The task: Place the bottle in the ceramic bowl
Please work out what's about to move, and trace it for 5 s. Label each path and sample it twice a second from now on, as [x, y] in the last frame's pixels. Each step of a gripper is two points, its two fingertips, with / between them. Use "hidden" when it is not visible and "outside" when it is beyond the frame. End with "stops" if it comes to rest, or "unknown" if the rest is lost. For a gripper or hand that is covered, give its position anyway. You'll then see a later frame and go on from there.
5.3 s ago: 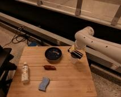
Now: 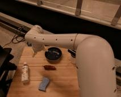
robot's right gripper: [34, 57]/[47, 51] [30, 59]/[43, 53] [27, 61]/[40, 54] [24, 63]/[37, 56] [22, 66]/[34, 59] [20, 69]/[33, 61] [17, 74]/[30, 65] [18, 77]/[30, 68] [18, 77]/[30, 68] [19, 79]/[30, 71] [20, 79]/[29, 73]

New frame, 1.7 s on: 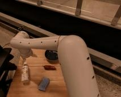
white plastic bottle: [25, 73] [25, 73] [25, 73] [25, 73] [25, 73] [25, 73] [24, 73] [25, 71] [27, 67] [30, 63] [32, 59]
robot's right gripper: [23, 65]/[36, 57] [21, 68]/[34, 60] [19, 70]/[31, 62] [17, 75]/[30, 67] [18, 76]/[30, 68] [18, 77]/[30, 68] [18, 80]/[30, 72] [22, 78]/[28, 74] [23, 77]/[27, 74] [24, 73]/[25, 72] [26, 68]/[26, 68]

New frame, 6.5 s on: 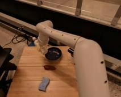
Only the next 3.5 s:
white plastic bottle: [40, 47] [45, 45] [49, 44] [51, 44] [51, 44] [51, 47] [52, 52] [53, 52]
robot's right gripper: [42, 50]/[43, 49] [47, 49]/[48, 48] [50, 48]/[51, 48] [52, 48]/[53, 47] [51, 48]/[54, 47] [51, 51]/[52, 51] [51, 56]/[55, 55] [49, 56]/[58, 54]

